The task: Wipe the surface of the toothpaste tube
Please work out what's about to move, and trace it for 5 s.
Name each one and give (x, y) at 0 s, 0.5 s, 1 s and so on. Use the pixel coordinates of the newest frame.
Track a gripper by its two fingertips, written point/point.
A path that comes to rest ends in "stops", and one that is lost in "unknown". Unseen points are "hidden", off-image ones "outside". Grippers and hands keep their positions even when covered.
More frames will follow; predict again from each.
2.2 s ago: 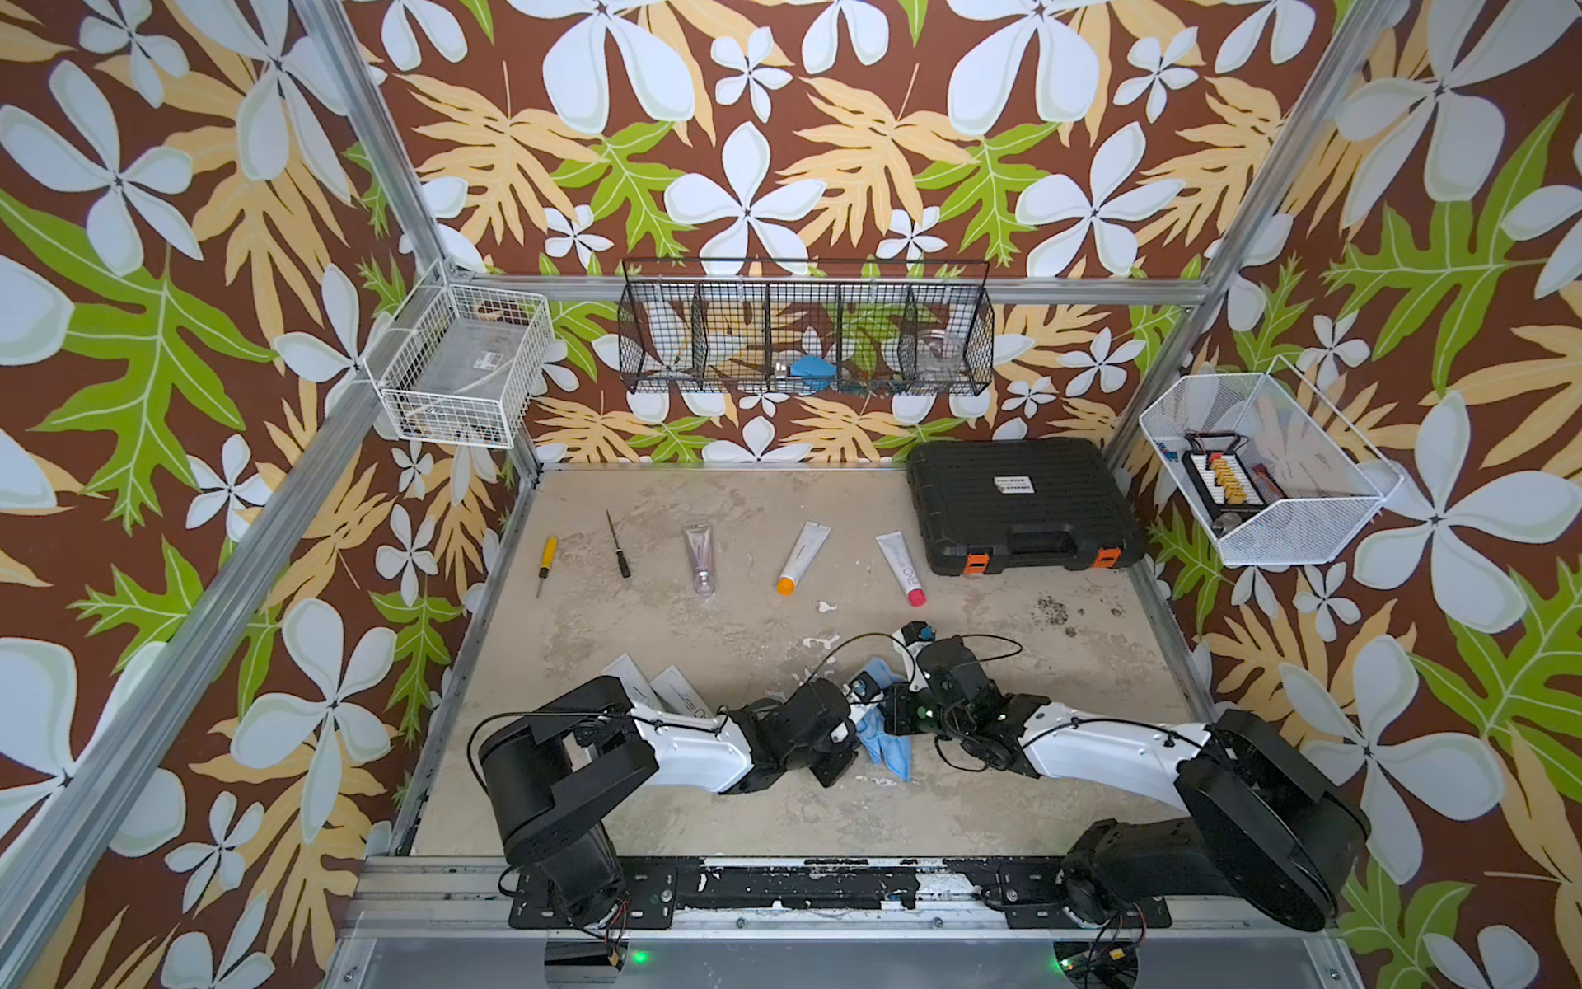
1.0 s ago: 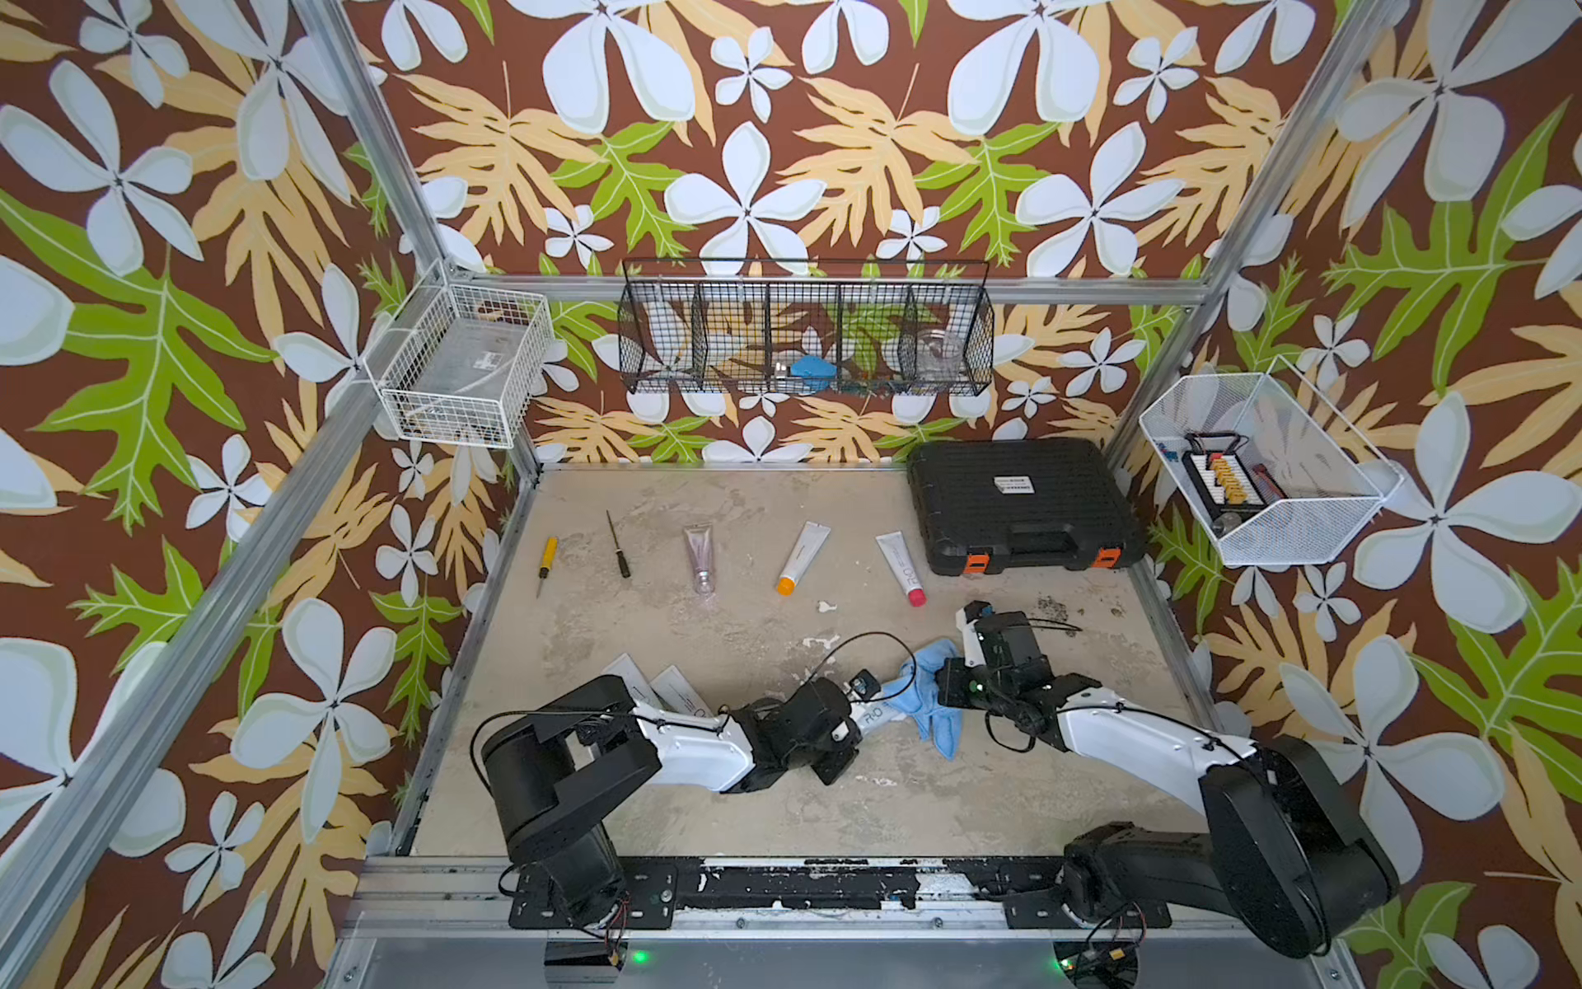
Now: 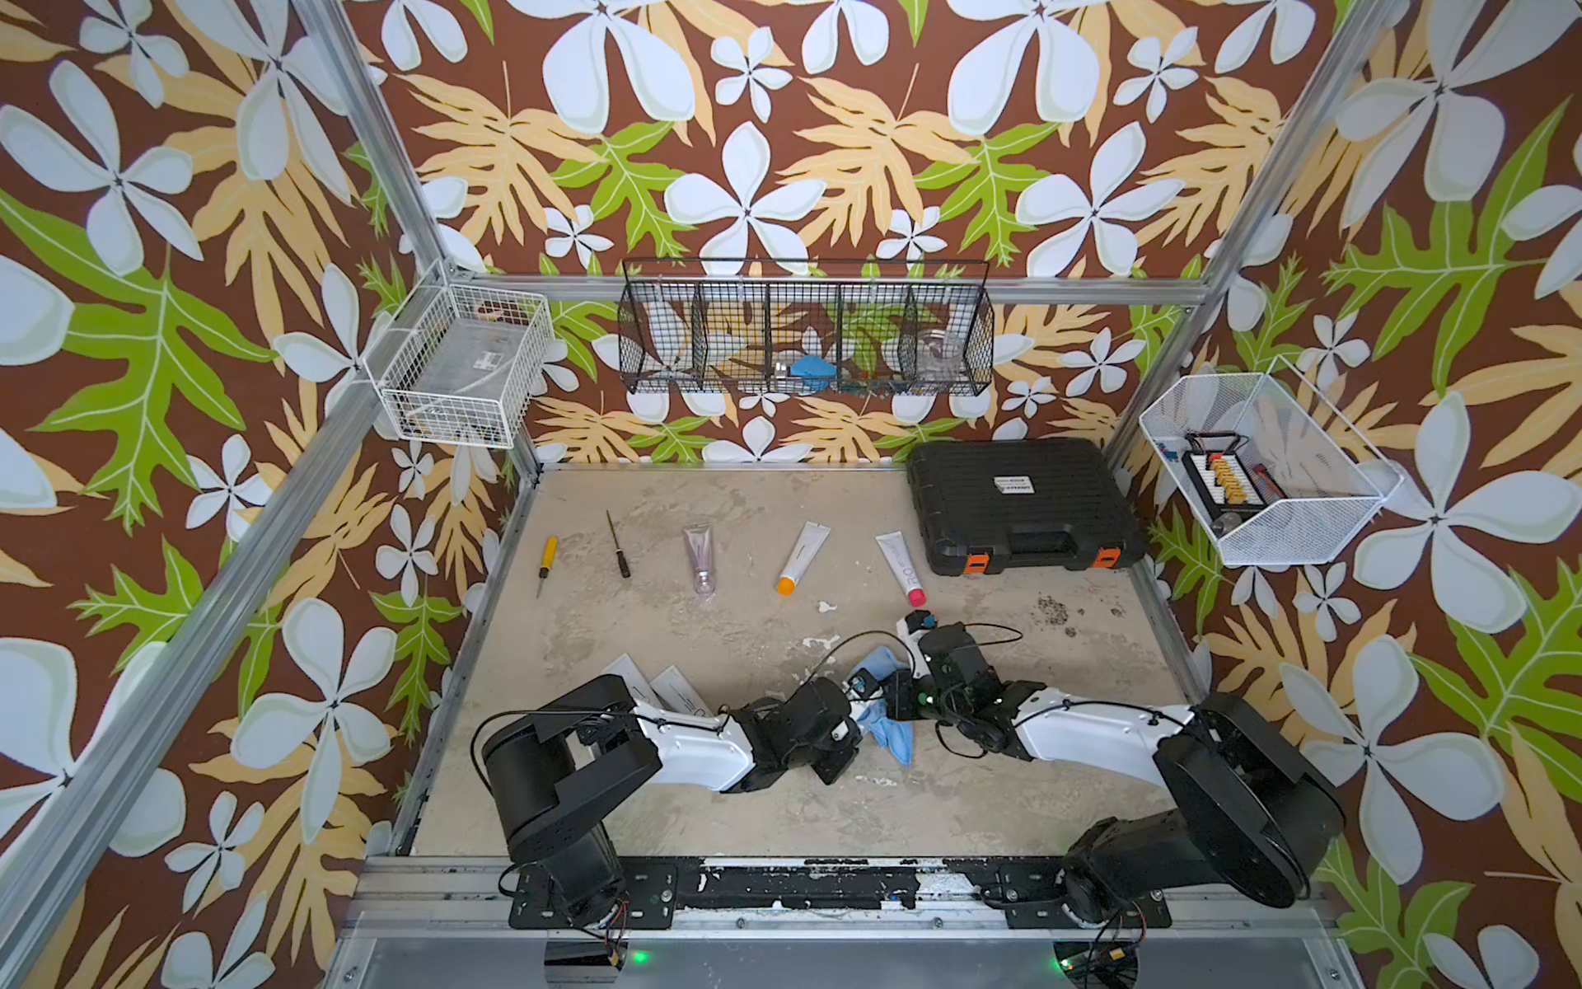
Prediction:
blue cloth: (885, 705) (927, 675) (981, 638) (979, 648) (979, 649) (979, 650) (977, 647) (973, 642) (966, 650) stops
white tube with dark cap: hidden (873, 710) (880, 638) (855, 579) (860, 576) stops
robot's left gripper: (847, 727)/(858, 740) (846, 720)/(858, 732) (842, 683)/(856, 691) (838, 627)/(854, 628) (859, 608)/(874, 607) (866, 606)/(882, 604) (871, 590)/(903, 587) (786, 555)/(824, 557) (765, 562)/(800, 569) (772, 575)/(803, 583) (781, 582)/(799, 586)
robot's right gripper: (881, 688)/(884, 688) (942, 656)/(945, 657) (999, 622)/(1002, 622) (995, 633)/(999, 633) (997, 641)/(1000, 642) (997, 641)/(999, 642) (994, 632)/(997, 633) (993, 627)/(995, 628) (984, 634)/(987, 634) (981, 629)/(984, 630) (973, 619)/(976, 619)

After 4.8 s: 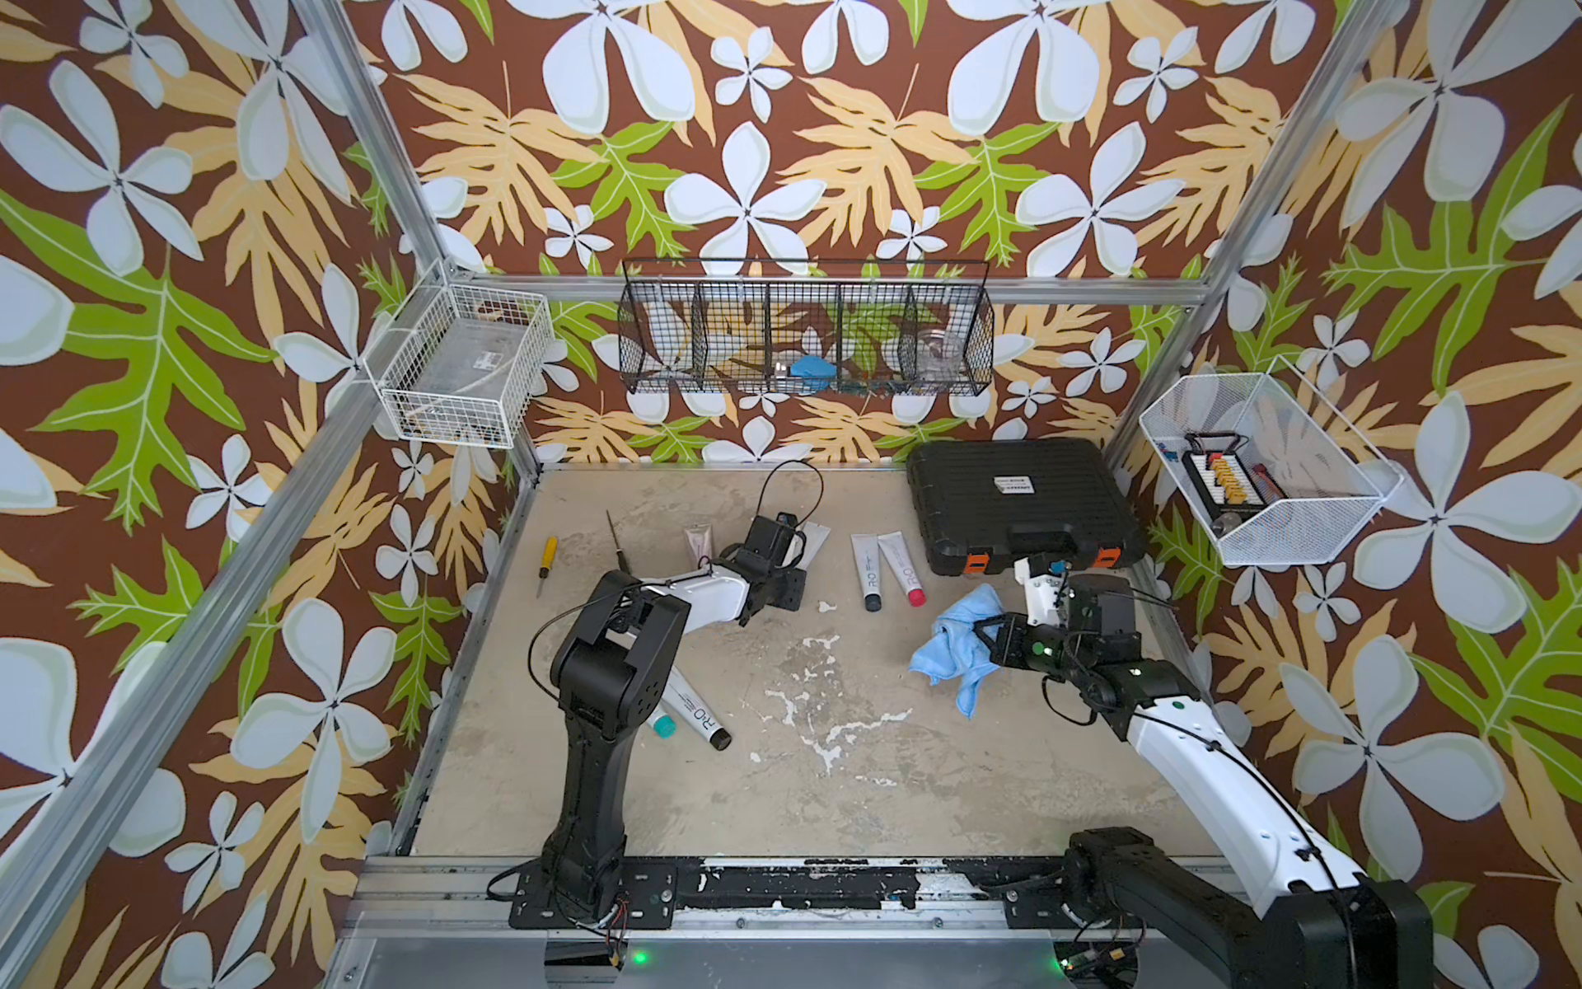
blue cloth: (959, 643) (957, 640) (952, 649) (956, 658) (953, 669) (933, 676) (910, 690) (896, 703) (890, 708) (873, 711) (859, 722)
white tube with orange cap: (801, 556) (798, 561) (796, 620) (841, 678) (871, 716) stops
robot's left gripper: (778, 581)/(802, 587) (780, 588)/(795, 591) (772, 659)/(788, 663) (817, 740)/(832, 753) (831, 736)/(845, 752) stops
robot's right gripper: (975, 625)/(977, 626) (972, 623)/(974, 623) (965, 632)/(968, 633) (979, 626)/(982, 627) (967, 654)/(970, 655) (940, 655)/(942, 655) (912, 681)/(915, 682) (905, 679)/(925, 681) (912, 691)/(917, 692) (886, 694)/(888, 694) (853, 714)/(856, 714)

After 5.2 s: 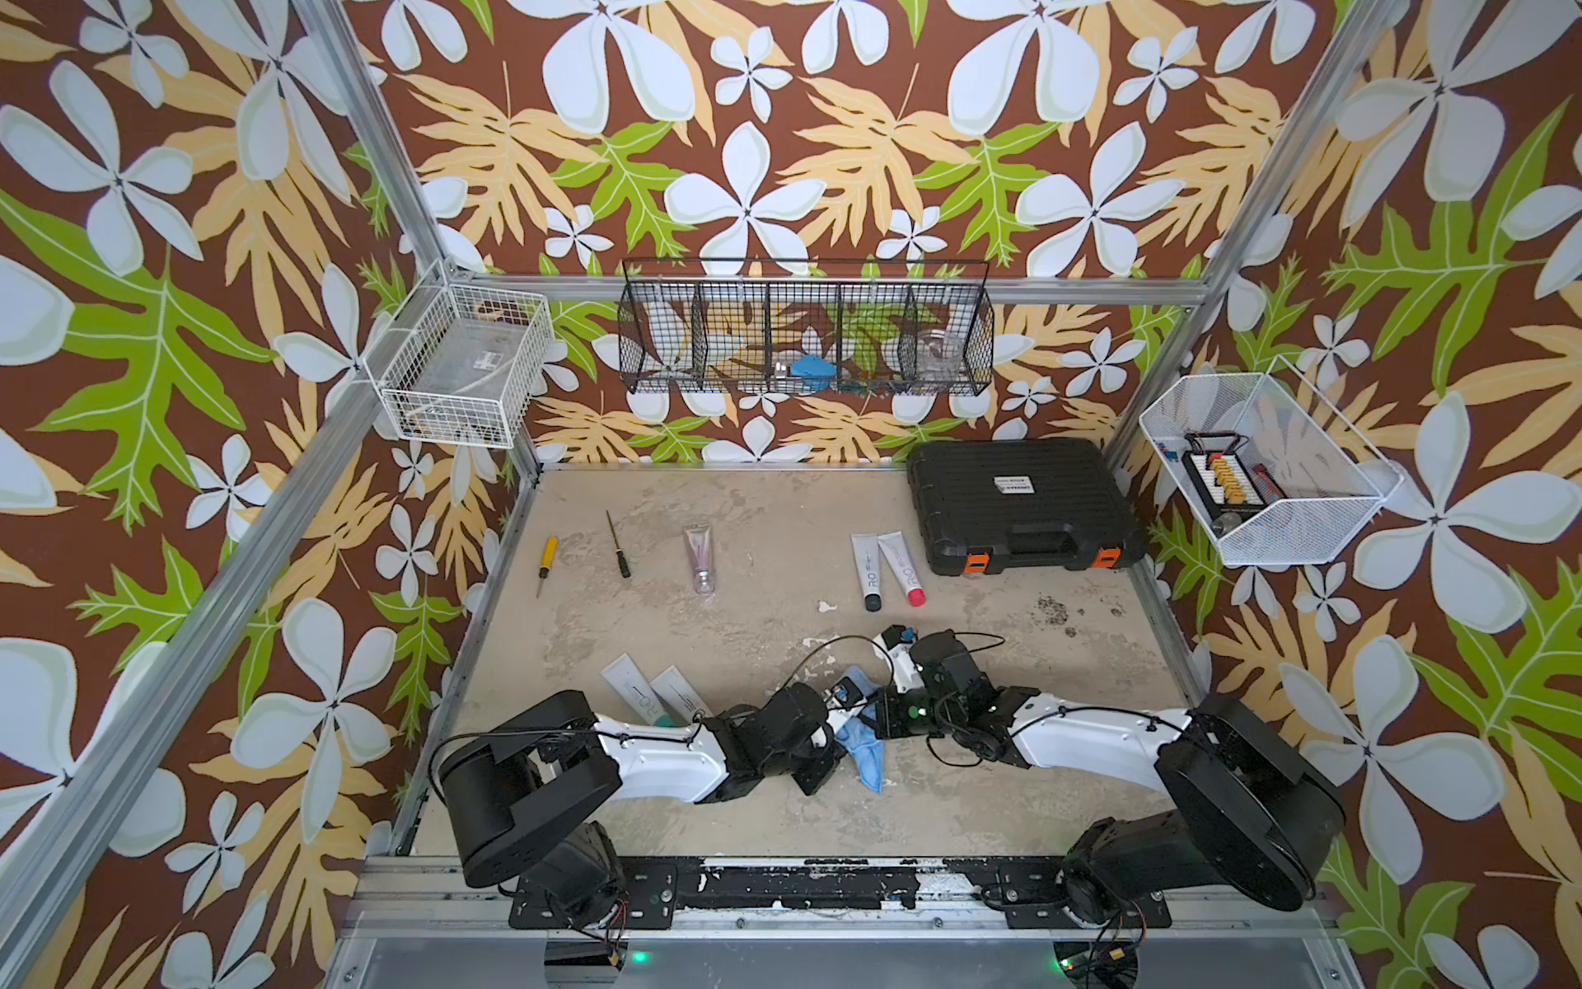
blue cloth: (855, 727) (868, 715) (912, 692) (891, 702) (866, 717) (857, 725) (888, 706) (913, 696) (896, 705) (860, 719) (861, 717)
robot's right gripper: (854, 715)/(857, 715) (876, 702)/(879, 702) (925, 686)/(928, 686) (908, 690)/(911, 690) (857, 712)/(859, 712) (855, 713)/(858, 713) (897, 693)/(899, 693) (932, 688)/(934, 688) (907, 690)/(910, 690) (849, 711)/(851, 711) (850, 711)/(852, 711)

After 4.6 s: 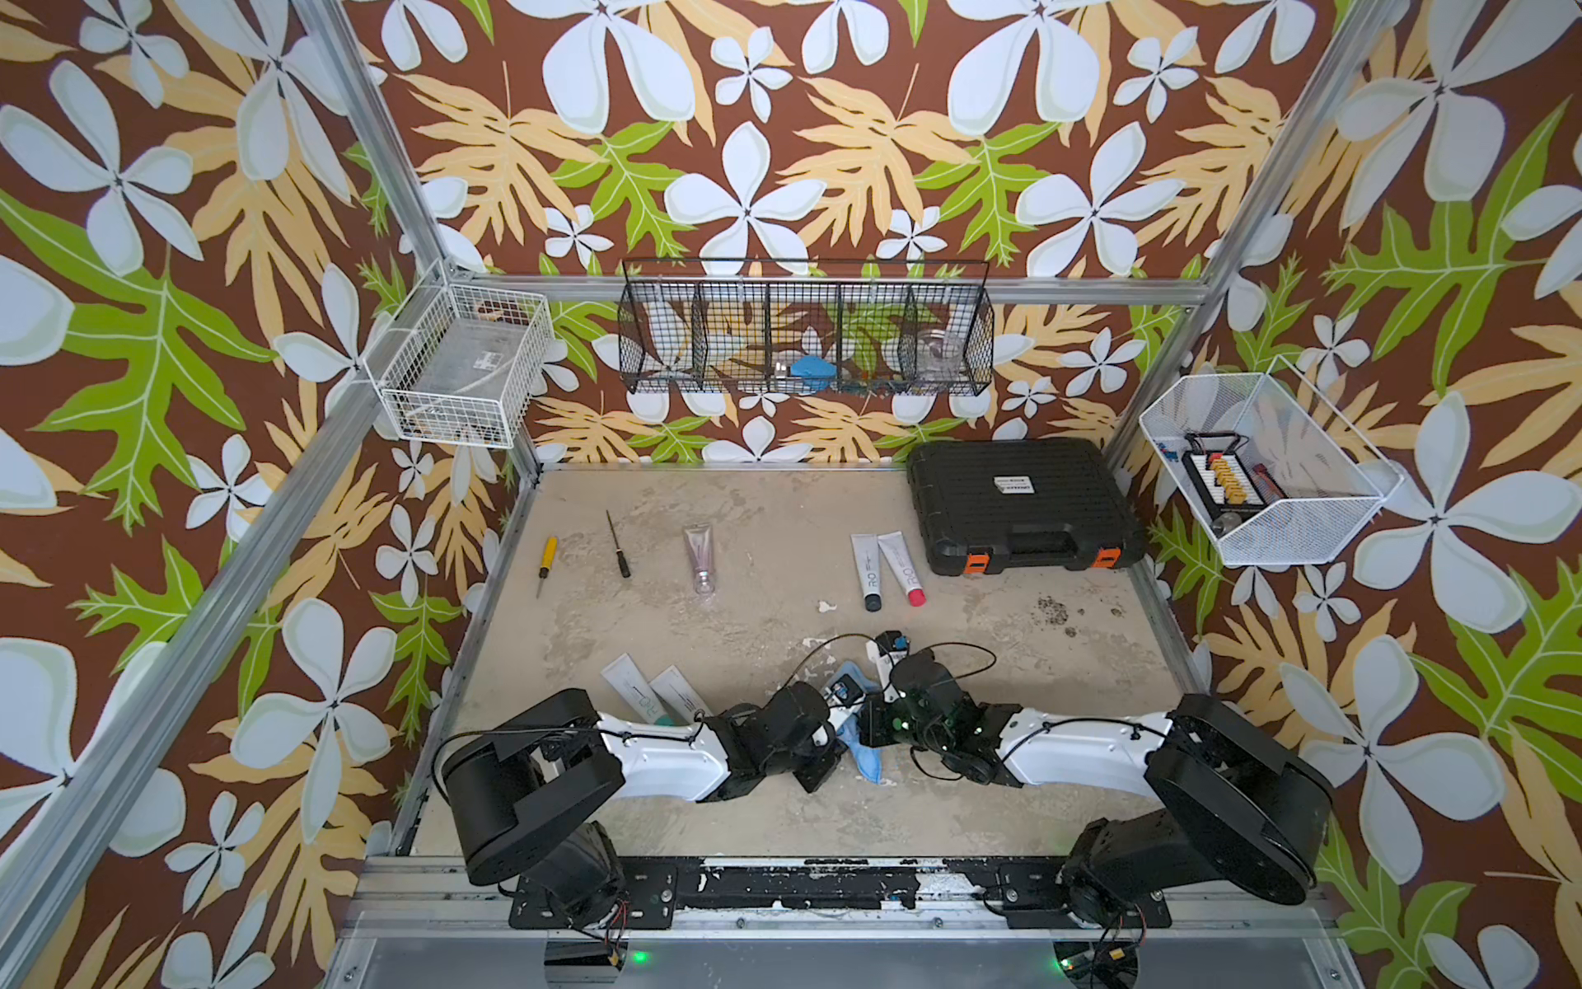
blue cloth: (853, 722) (863, 716) (893, 696) (912, 689) (889, 699) (873, 704) (874, 702) (875, 700) (901, 691) (874, 701) (855, 716)
robot's right gripper: (848, 713)/(850, 712) (857, 707)/(860, 707) (905, 680)/(907, 680) (931, 683)/(933, 684) (909, 686)/(911, 686) (852, 708)/(855, 708) (851, 707)/(853, 706) (883, 686)/(885, 686) (920, 681)/(923, 681) (888, 691)/(890, 691) (850, 705)/(853, 705)

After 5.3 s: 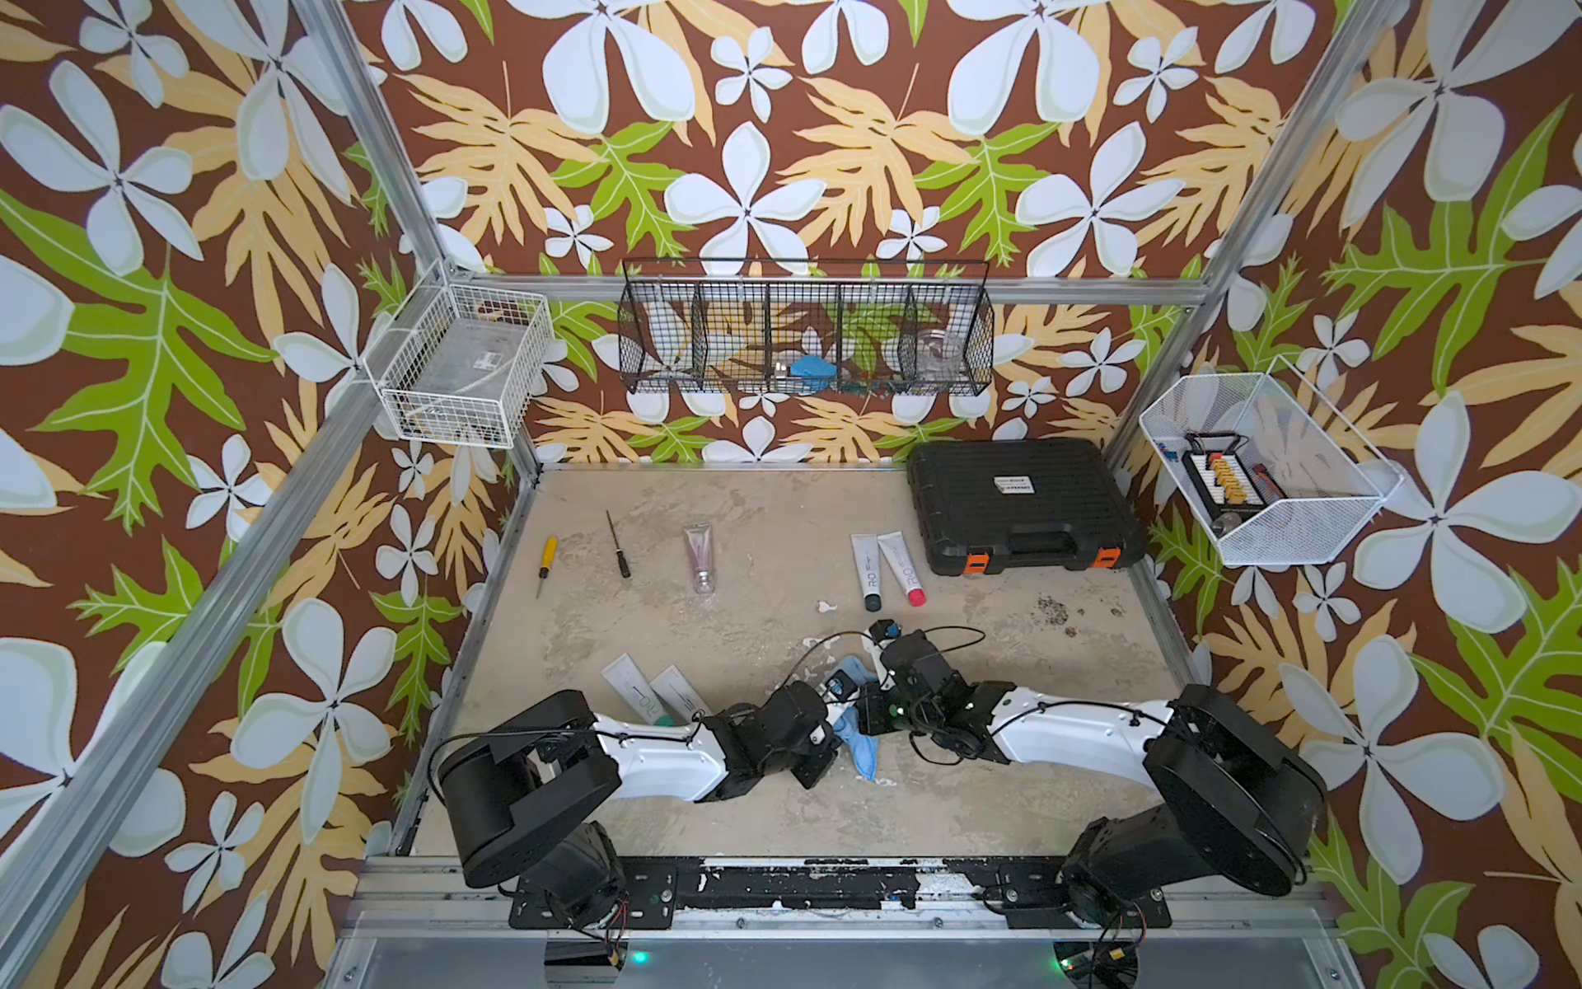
blue cloth: (855, 715) (892, 687) (929, 663) (944, 652) (947, 648) (952, 653) (954, 657) (953, 662) stops
white tube with orange cap: (868, 715) (865, 715) (848, 697) (805, 637) (822, 596) (833, 577) stops
robot's left gripper: (827, 729)/(839, 743) (828, 727)/(840, 741) (816, 714)/(829, 727) (771, 679)/(787, 685) (807, 619)/(824, 619) (825, 604)/(841, 602) (828, 603)/(850, 600) (804, 560)/(839, 555) (706, 558)/(741, 547) (672, 567)/(705, 556) (685, 574)/(715, 566)
robot's right gripper: (853, 702)/(855, 701) (905, 676)/(907, 676) (945, 649)/(948, 649) (967, 635)/(969, 636) (967, 635)/(970, 635) (974, 643)/(976, 643) (974, 646)/(977, 647) (973, 647)/(976, 647) stops

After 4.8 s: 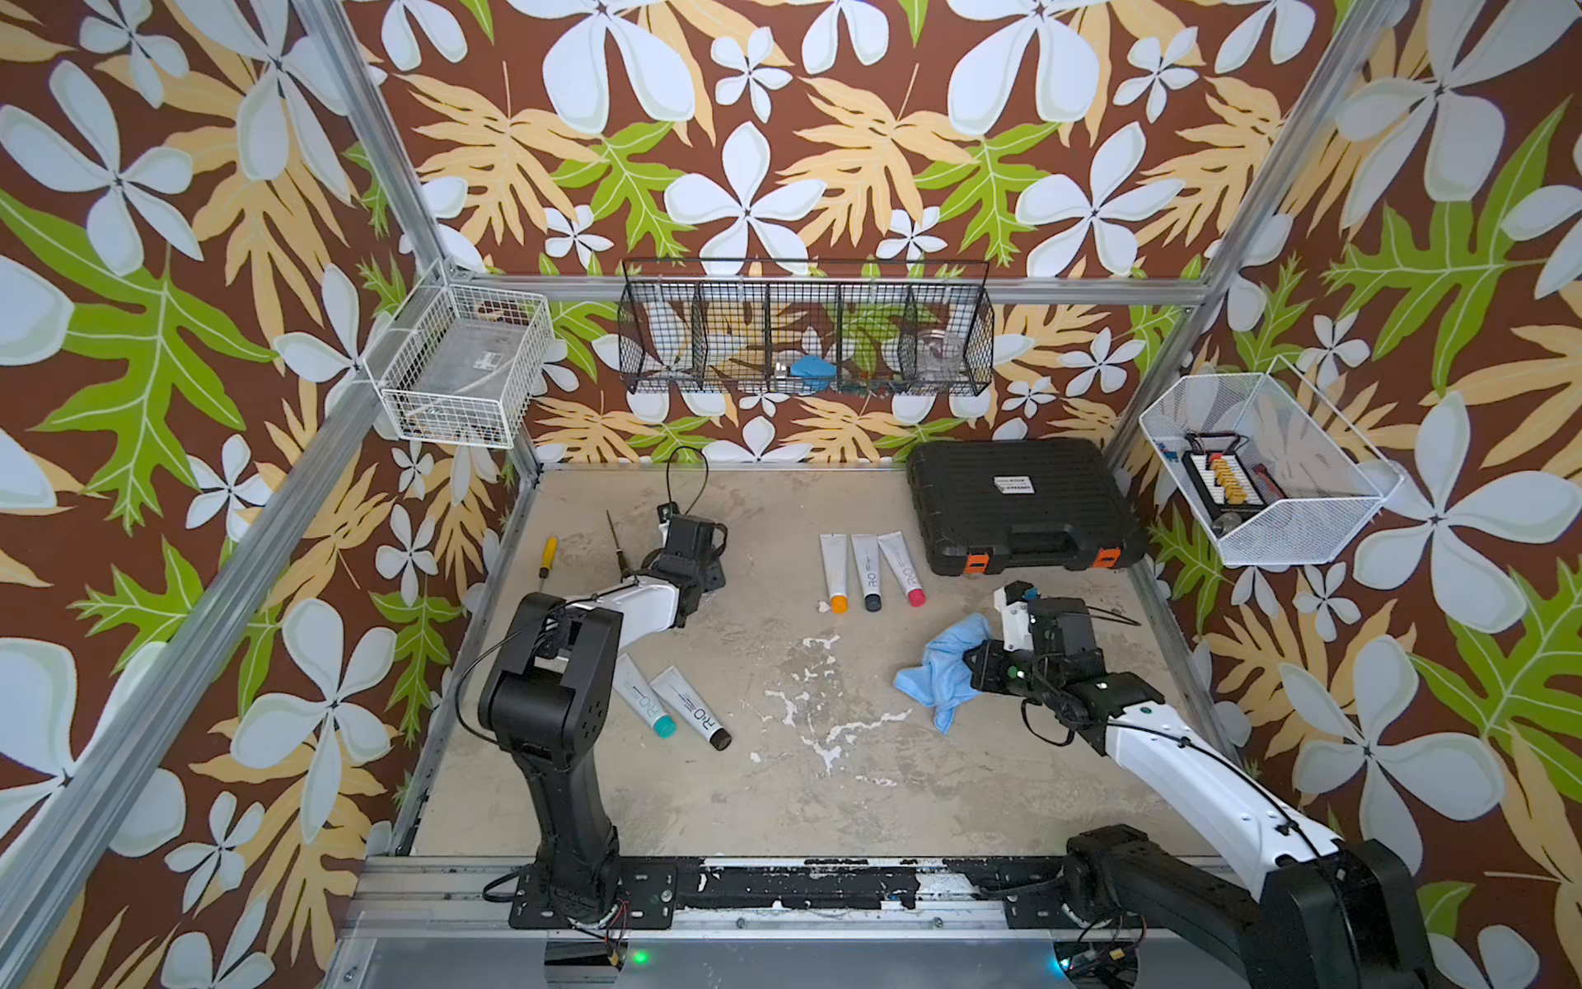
blue cloth: (944, 668) (944, 668) (944, 668) (944, 668) (944, 662) (949, 648) (952, 644) (947, 647) (933, 658) (914, 670) (895, 682)
metallic pink tube: hidden hidden hidden hidden (766, 596) (829, 657) (870, 700) stops
robot's left gripper: (679, 570)/(711, 561) (691, 577)/(717, 571) (696, 578)/(715, 573) (696, 586)/(715, 581) (754, 624)/(775, 624) (807, 685)/(827, 694) (836, 716)/(854, 731) stops
robot's right gripper: (965, 656)/(967, 656) (965, 656)/(967, 656) (965, 656)/(967, 656) (964, 656)/(967, 657) (963, 649)/(965, 650) (973, 629)/(975, 629) (973, 633)/(976, 633) (969, 636)/(972, 637) (953, 646)/(955, 647) (918, 667)/(920, 667) (903, 681)/(905, 681)

